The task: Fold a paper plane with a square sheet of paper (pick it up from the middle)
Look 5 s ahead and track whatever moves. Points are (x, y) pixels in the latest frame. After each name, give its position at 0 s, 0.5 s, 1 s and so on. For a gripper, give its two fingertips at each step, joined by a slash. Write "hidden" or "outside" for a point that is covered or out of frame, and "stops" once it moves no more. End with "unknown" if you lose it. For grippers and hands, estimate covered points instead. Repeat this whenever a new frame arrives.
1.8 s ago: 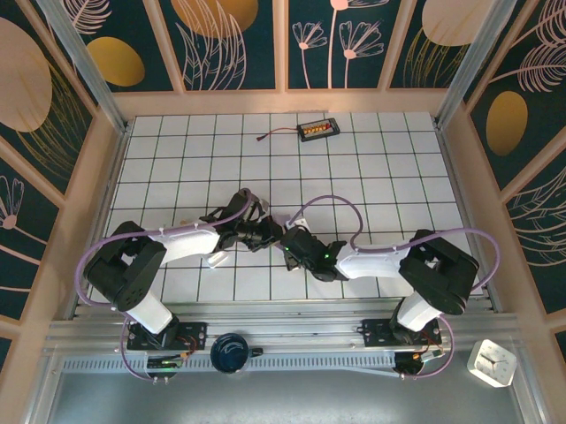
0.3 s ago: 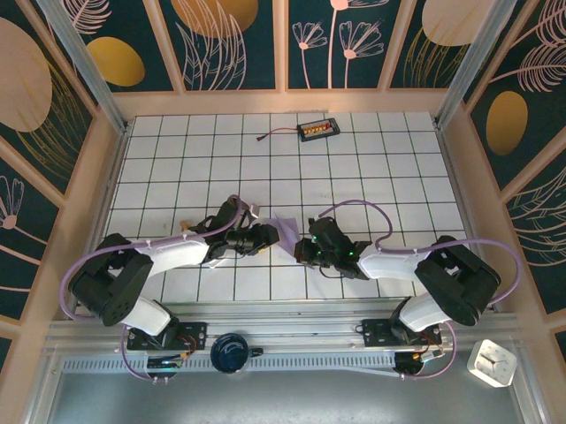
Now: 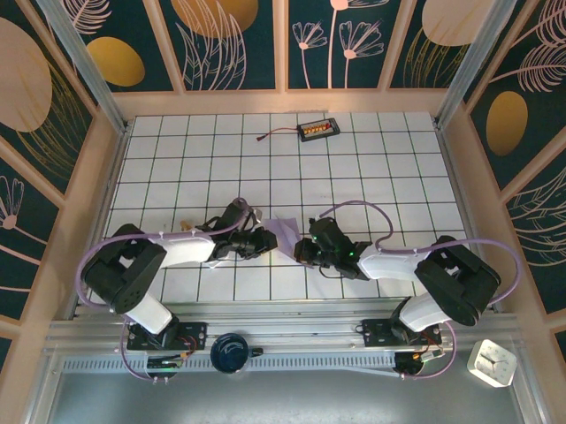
robot's left gripper: (273, 247)/(277, 245) (275, 242)/(276, 242) (275, 242)/(279, 241) (263, 233)/(275, 230) (278, 228)/(284, 226) (292, 234)/(295, 233) (293, 234)/(295, 233) (289, 232)/(291, 231) stops

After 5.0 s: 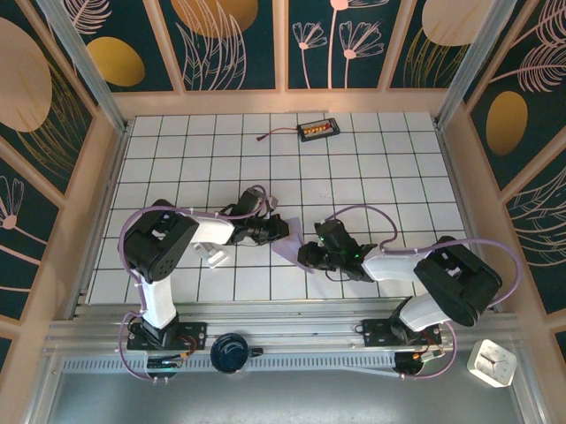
robot's right gripper: (299, 256)/(303, 257) (299, 258)/(300, 258) (300, 260)/(304, 261) (301, 262)/(304, 262) (303, 262)/(304, 262) (304, 264)/(307, 265) (307, 264)/(307, 264) (310, 265)/(310, 265) stops

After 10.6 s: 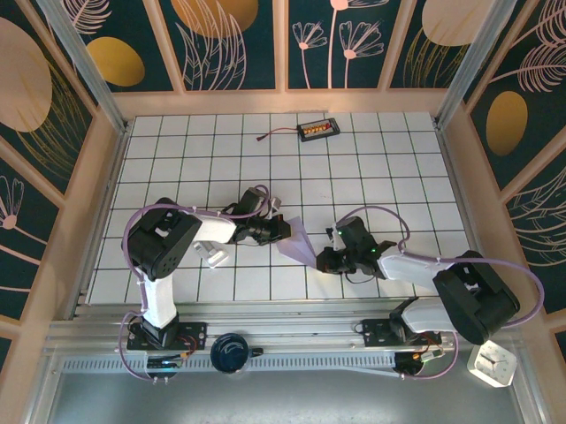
robot's right gripper: (317, 265)/(317, 265) (318, 264)/(318, 264) (319, 263)/(319, 263) (322, 262)/(322, 262) (324, 264)/(324, 264) (324, 259)/(324, 259) (304, 259)/(304, 259) (308, 260)/(308, 260) (309, 262)/(310, 262) (313, 269)/(313, 269) (316, 277)/(316, 277)

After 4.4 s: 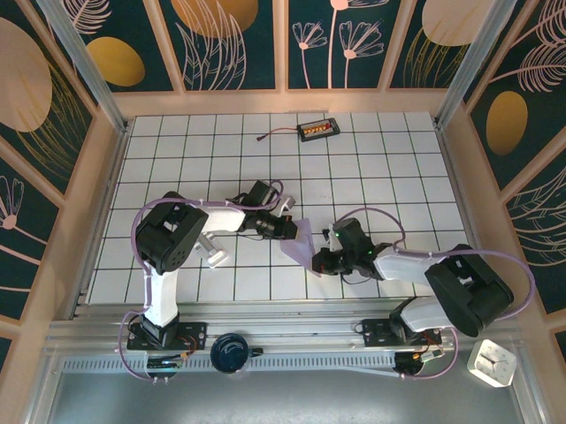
robot's left gripper: (296, 236)/(296, 236) (296, 237)/(296, 237) (296, 237)/(296, 237) (296, 237)/(296, 237) (296, 237)/(297, 237) (296, 237)/(297, 237) (296, 237)/(297, 237) (295, 234)/(301, 233) (299, 252)/(299, 252) (306, 261)/(306, 261) (308, 258)/(308, 258)
robot's right gripper: (313, 267)/(313, 267) (315, 276)/(315, 276) (320, 280)/(320, 280) (313, 266)/(313, 266) stops

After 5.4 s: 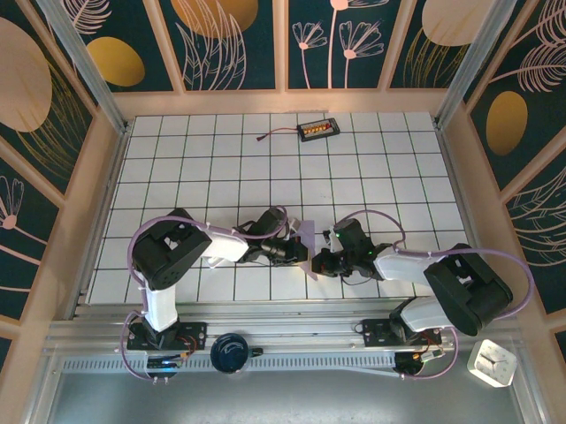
robot's left gripper: (308, 258)/(308, 258) (308, 255)/(308, 255) (301, 242)/(301, 242) (298, 233)/(298, 233) (292, 217)/(292, 217) (272, 212)/(274, 211) (281, 233)/(287, 230) (284, 238)/(290, 236) stops
robot's right gripper: (312, 269)/(312, 269) (313, 269)/(313, 269) (312, 269)/(312, 269) (312, 268)/(312, 268) (311, 268)/(312, 268) (315, 267)/(316, 267) (316, 236)/(323, 238) (312, 239)/(321, 241) (307, 250)/(317, 250) stops

